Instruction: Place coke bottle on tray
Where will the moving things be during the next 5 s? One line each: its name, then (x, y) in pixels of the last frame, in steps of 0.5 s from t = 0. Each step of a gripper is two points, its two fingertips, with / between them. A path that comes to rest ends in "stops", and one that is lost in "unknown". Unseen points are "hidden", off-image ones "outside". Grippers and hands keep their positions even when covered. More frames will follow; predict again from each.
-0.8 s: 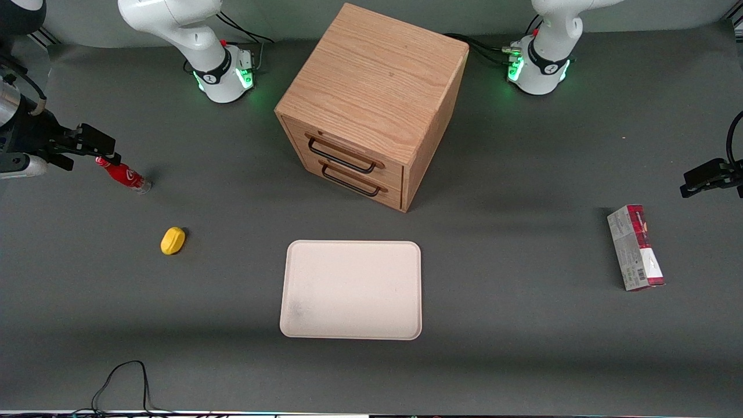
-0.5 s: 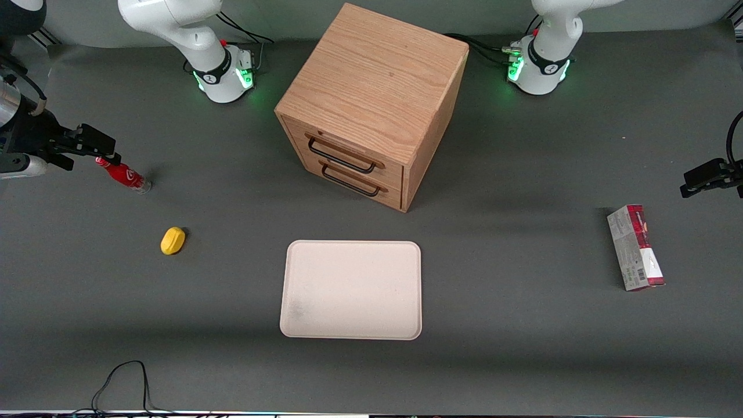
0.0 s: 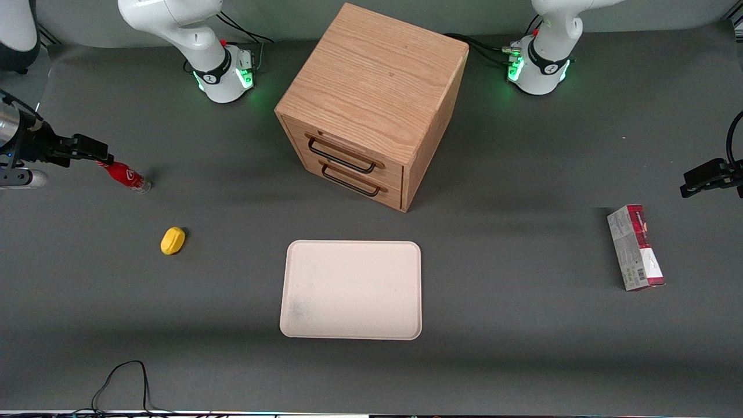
red coke bottle: (125, 175) (125, 175) (125, 175) (125, 175) (125, 175) (125, 176) (124, 180) (117, 195) (117, 219) (147, 248) (224, 279)
gripper: (72, 163)/(112, 162) (71, 175)/(105, 173) (83, 172)/(112, 169) (95, 171)/(123, 167) (98, 169)/(125, 166) (105, 168)/(118, 166) (106, 169)/(117, 168) (96, 185)/(109, 185) (85, 211)/(100, 212) (119, 239)/(136, 240) (204, 271)/(220, 271)

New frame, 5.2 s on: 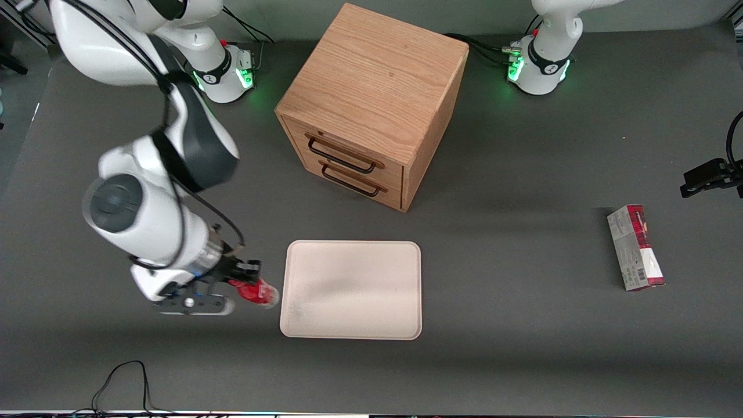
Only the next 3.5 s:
red coke bottle: (255, 290) (282, 305) (287, 308) stops
gripper: (236, 281)/(252, 282) (267, 297)/(281, 297) (272, 302)/(286, 302) (267, 304)/(298, 305) (235, 297)/(273, 299) (137, 255)/(179, 249) (71, 191)/(114, 187) (70, 169)/(113, 166)

